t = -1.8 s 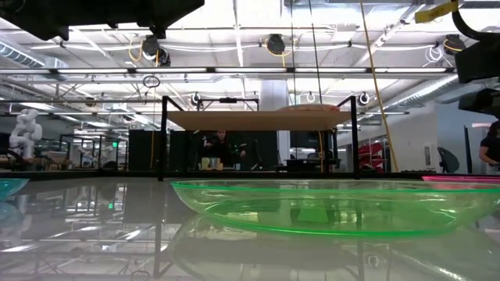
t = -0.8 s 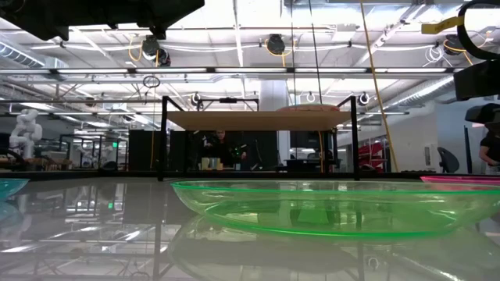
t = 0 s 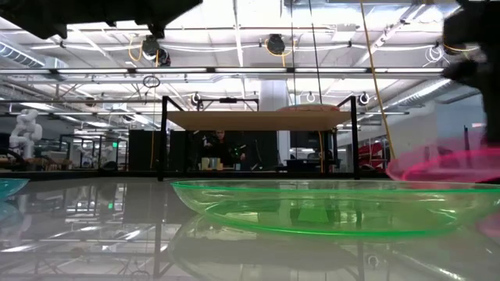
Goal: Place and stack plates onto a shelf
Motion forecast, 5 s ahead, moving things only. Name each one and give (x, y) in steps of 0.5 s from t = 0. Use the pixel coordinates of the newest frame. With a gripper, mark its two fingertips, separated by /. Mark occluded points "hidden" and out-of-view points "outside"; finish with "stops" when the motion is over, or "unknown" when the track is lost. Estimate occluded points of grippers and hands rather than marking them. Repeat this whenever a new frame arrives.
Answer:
pink translucent plate: (461, 168) (329, 62) (257, 55) (234, 96) (232, 110) stops
robot's left gripper: outside outside outside outside (176, 0)/outside (166, 19)/(161, 13) (175, 72)/(160, 72) (209, 119)/(187, 132) (187, 138)/(151, 158) (217, 125)/(147, 168) (221, 143)/(160, 183)
robot's right gripper: (485, 139)/(485, 139) (328, 30)/(328, 30) (249, 40)/(249, 40) (225, 93)/(225, 93) (223, 99)/(224, 98) (250, 24)/(250, 27) outside outside outside outside outside

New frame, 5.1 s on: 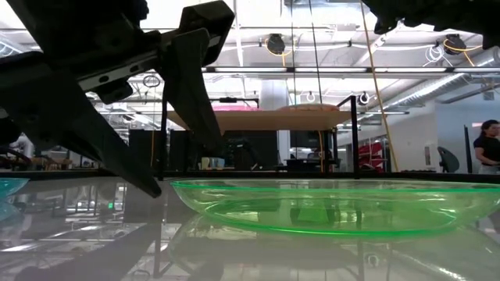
green translucent plate: (340, 206) (341, 211) (335, 200) (294, 77) (259, 65) (241, 88) (238, 99) (234, 107) (233, 112) stops
robot's left gripper: (219, 146)/(158, 186) (228, 175)/(169, 220) (205, 192)/(189, 205) (213, 86)/(211, 87) (230, 46)/(230, 47) (226, 88)/(226, 89) (226, 87)/(224, 91) (217, 92)/(214, 99) (214, 58)/(215, 64) (197, 11)/(199, 5) (189, 10)/outside
robot's right gripper: outside outside outside/(354, 2) outside/(355, 0) outside outside outside outside outside/(354, 7) (360, 7)/(352, 16) (384, 46)/(372, 56)

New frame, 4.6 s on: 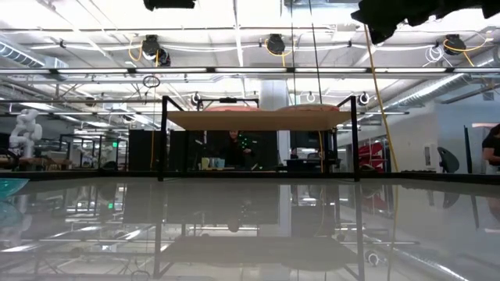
orange translucent plate: hidden hidden hidden hidden hidden hidden hidden (349, 100) (262, 57) (234, 73) (232, 98)
robot's left gripper: (195, 7)/outside (188, 13)/(186, 2) (183, 16)/(179, 4) (183, 19)/(180, 6) (183, 19)/(180, 6) (183, 21)/(180, 9) (183, 21)/(180, 8) (183, 20)/(180, 7) (183, 18)/(180, 4) stops
robot's right gripper: (361, 7)/(353, 16) (408, 60)/(394, 72) outside outside outside outside (481, 168)/(481, 168) (327, 84)/(327, 84) (282, 48)/(282, 48) (254, 73)/(254, 73) (252, 96)/(253, 97)

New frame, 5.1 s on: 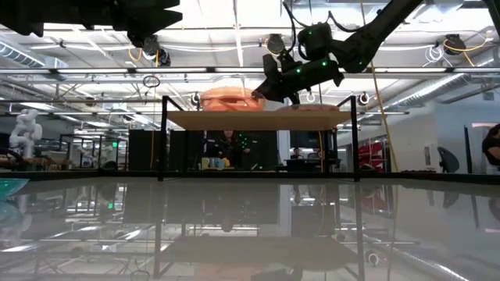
blue translucent plate: (5, 188) (5, 188) (5, 188) (5, 188) (5, 188) (5, 187) (7, 183) (9, 178) (50, 161) (125, 133) (200, 104)
robot's left gripper: (183, 15)/(180, 1) (183, 20)/(180, 5) (183, 19)/(180, 4) (183, 22)/(180, 8) (160, 70)/(148, 58) (76, 155)/(47, 148) (37, 191)/outside (17, 193)/outside (30, 168)/(29, 168) (175, 78)/(175, 78) (216, 60)/(216, 60)
robot's right gripper: (252, 96)/(254, 97) (248, 68)/(251, 75) (244, 83)/(244, 85) (248, 101)/(248, 101) (278, 72)/(278, 72) (338, 35)/(338, 35) (354, 37)/(353, 37) stops

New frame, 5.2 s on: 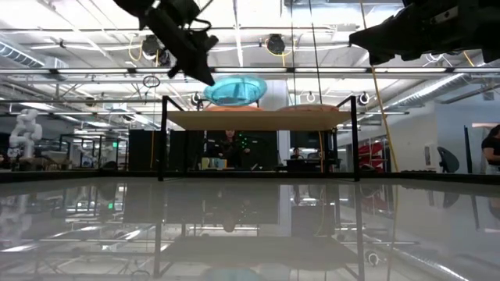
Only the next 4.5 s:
blue translucent plate: (235, 91) (234, 99) (233, 108) stops
robot's left gripper: (213, 84)/(213, 84) (217, 99)/(218, 98) (214, 85)/(218, 83) (205, 27)/(205, 26) (161, 10)/(161, 10) (138, 32)/(138, 32) (136, 71)/(136, 71) (134, 89)/(133, 89) stops
robot's right gripper: (350, 38)/(350, 38) (350, 43)/(350, 43) (351, 55)/(351, 55) (371, 49)/(371, 49) (398, 39)/(397, 39) (399, 66)/(399, 66) stops

